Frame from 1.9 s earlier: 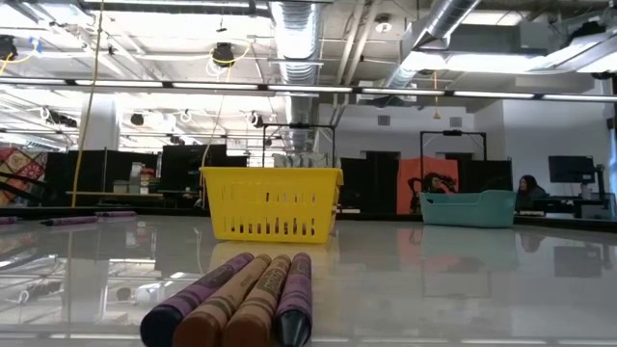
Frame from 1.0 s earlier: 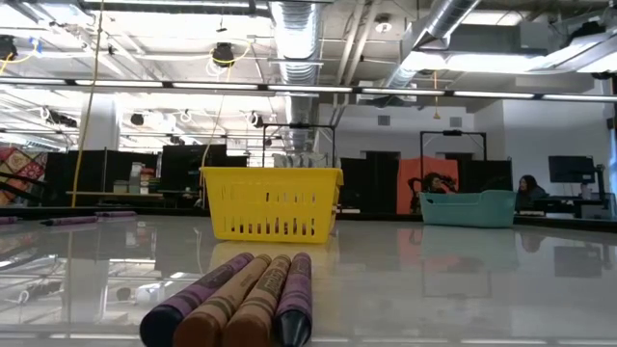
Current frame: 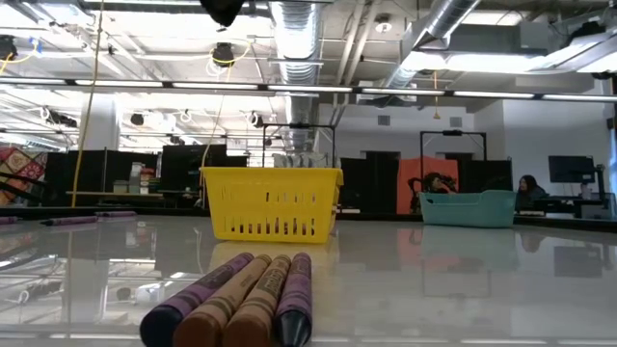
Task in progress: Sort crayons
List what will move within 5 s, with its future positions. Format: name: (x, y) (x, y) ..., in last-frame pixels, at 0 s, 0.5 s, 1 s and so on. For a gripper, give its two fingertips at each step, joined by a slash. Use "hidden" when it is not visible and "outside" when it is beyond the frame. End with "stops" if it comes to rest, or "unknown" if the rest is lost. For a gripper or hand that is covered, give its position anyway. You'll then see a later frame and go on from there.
brown crayon: hidden (335, 5) (339, 11) (339, 13) (339, 13) (343, 16) (355, 53) (433, 113) (469, 163) (466, 183) hidden
right gripper: outside outside outside outside outside (334, 2)/(338, 7) (340, 34)/(347, 42) (416, 102)/(421, 108) (450, 160)/(456, 162) (453, 182)/(461, 183) (446, 171)/(457, 173)

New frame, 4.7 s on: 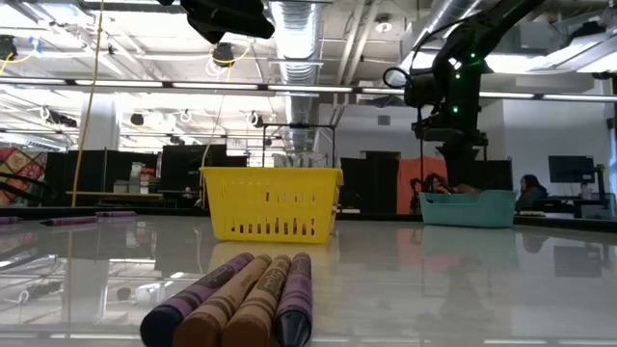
purple crayon: (69, 221) (69, 221) (69, 221) (69, 221) (69, 221) (69, 221) (69, 221) (81, 221) (141, 223) hidden hidden
left gripper: (272, 27)/(268, 37) (272, 28)/(268, 38) (275, 27)/(271, 37) (270, 30)/(266, 39) (235, 21)/(228, 30) (171, 70)/(168, 79) (99, 157)/(113, 161) (55, 209)/(80, 210) (56, 208)/(88, 209) (160, 205)/(191, 202) (231, 211)/(259, 210)
right gripper: (452, 188)/(461, 189) (442, 160)/(454, 162) (437, 107)/(444, 114) (452, 89)/(458, 95) (497, 79)/(503, 85) (531, 83)/(558, 80) (540, 92)/(588, 80) (538, 86)/(587, 73) (536, 81)/(583, 67) (519, 65)/(536, 64) (513, 53)/(521, 60)

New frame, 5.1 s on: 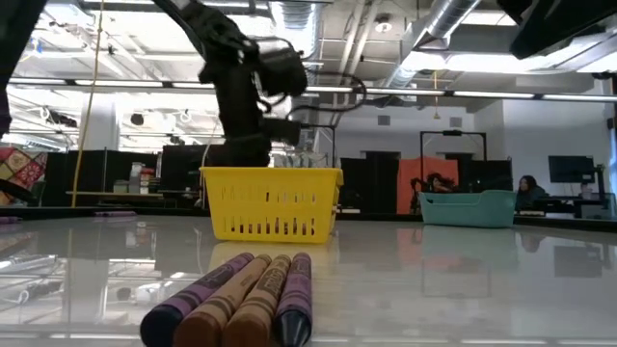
purple crayon: hidden hidden hidden hidden hidden hidden hidden hidden hidden (300, 70) (286, 107)
left gripper: (243, 212)/(270, 212) (268, 218)/(287, 218) (237, 213)/(262, 213) (240, 215)/(261, 215) (250, 218)/(267, 218) (255, 219)/(268, 220) (248, 213)/(257, 214) (231, 180)/(239, 183) (277, 119)/(279, 125) (324, 57)/(319, 67) (311, 93)/(305, 101)
right gripper: (512, 51)/(521, 59) (516, 43)/(525, 51) (516, 44)/(525, 52) (525, 36)/(535, 45) (537, 26)/(547, 36) (541, 19)/(552, 30) (540, 15)/(550, 25) (540, 13)/(550, 22) stops

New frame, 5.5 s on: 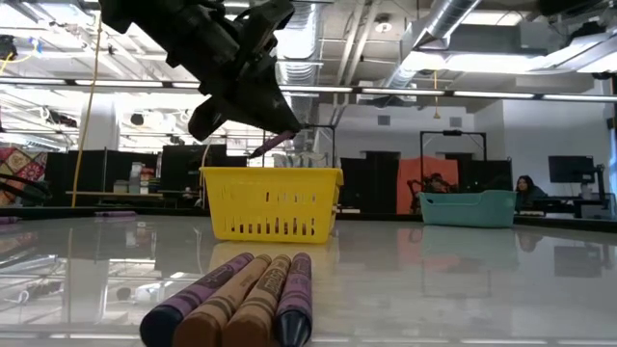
purple crayon: (295, 300) (295, 300) (295, 300) (295, 300) (295, 300) (295, 300) (311, 300) (332, 298) (408, 306) (496, 302) (398, 207)
left gripper: (299, 128)/(291, 135) (304, 125)/(290, 137) (305, 100)/(295, 123) (260, 83)/(253, 99) (187, 82)/(180, 93) (119, 83)/(111, 97) (70, 159)/(53, 181) (57, 269)/(28, 287) (63, 287)/(32, 303) (33, 274)/(46, 286) (5, 236)/(68, 240)
right gripper: (537, 7)/(548, 15) (537, 6)/(548, 15) (535, 5)/(546, 14) (475, 10)/(490, 28) (376, 80)/(430, 95) (286, 175)/(361, 187) (275, 237)/(344, 261) (309, 276)/(376, 302) (408, 283)/(460, 303) (506, 280)/(544, 290) (412, 200)/(433, 203)

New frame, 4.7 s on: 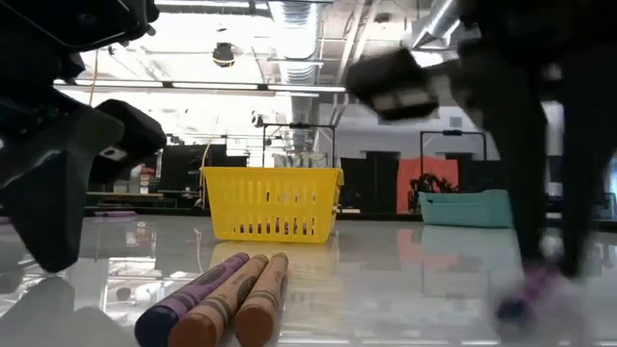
purple crayon: (530, 291) (310, 151) (308, 161) (302, 162) hidden hidden hidden hidden hidden hidden hidden
brown crayon: (218, 303) (218, 303) (218, 303) (218, 303) (218, 303) (218, 303) (218, 303) (218, 303) (218, 303) (218, 303) (258, 302)
brown crayon: (263, 300) (263, 300) (263, 300) (263, 300) (263, 300) (263, 300) (263, 300) (263, 300) (263, 300) (263, 300) (354, 302)
left gripper: (0, 260)/(58, 270) (8, 220)/(75, 220) (4, 226)/(66, 225) (9, 226)/(71, 222) (13, 221)/(80, 217) (86, 171)/(155, 165) (111, 165)/(193, 154) (130, 230)/(222, 211) (150, 249)/(242, 235) (144, 265)/(222, 253) (156, 296)/(232, 283)
right gripper: (535, 275)/(570, 277) (331, 149)/(342, 153) (307, 157)/(316, 162) (296, 156)/(308, 163) (288, 140)/(311, 157) (315, 86)/(333, 100) (395, 59)/(413, 59) (482, 57)/(493, 65) (522, 68)/(536, 78) (508, 109)/(523, 120) (471, 113)/(487, 123)

